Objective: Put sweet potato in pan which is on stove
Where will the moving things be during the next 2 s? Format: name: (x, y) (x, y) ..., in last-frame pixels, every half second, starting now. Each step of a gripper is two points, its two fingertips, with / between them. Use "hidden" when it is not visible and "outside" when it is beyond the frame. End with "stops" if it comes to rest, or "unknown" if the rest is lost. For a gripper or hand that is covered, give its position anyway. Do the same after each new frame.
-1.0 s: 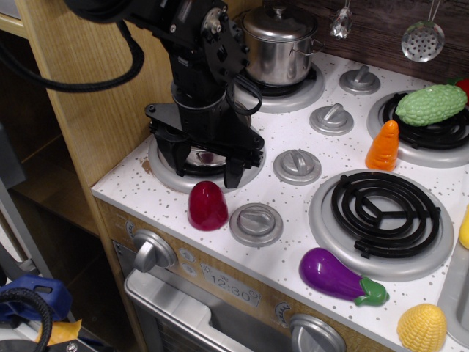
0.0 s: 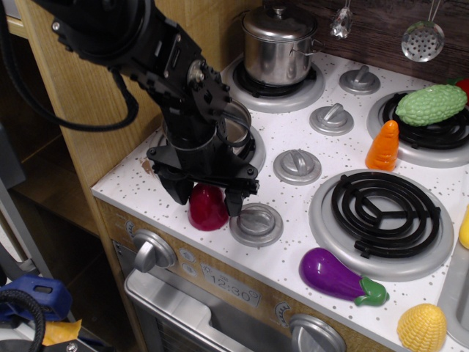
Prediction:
dark red toy sweet potato: (207, 206) (203, 194) (194, 172) (198, 128) (205, 108)
black robot gripper: (182, 203)/(234, 215) (178, 197)/(228, 209) (171, 175)/(219, 188) (179, 130)/(219, 147) (188, 109)/(222, 128)

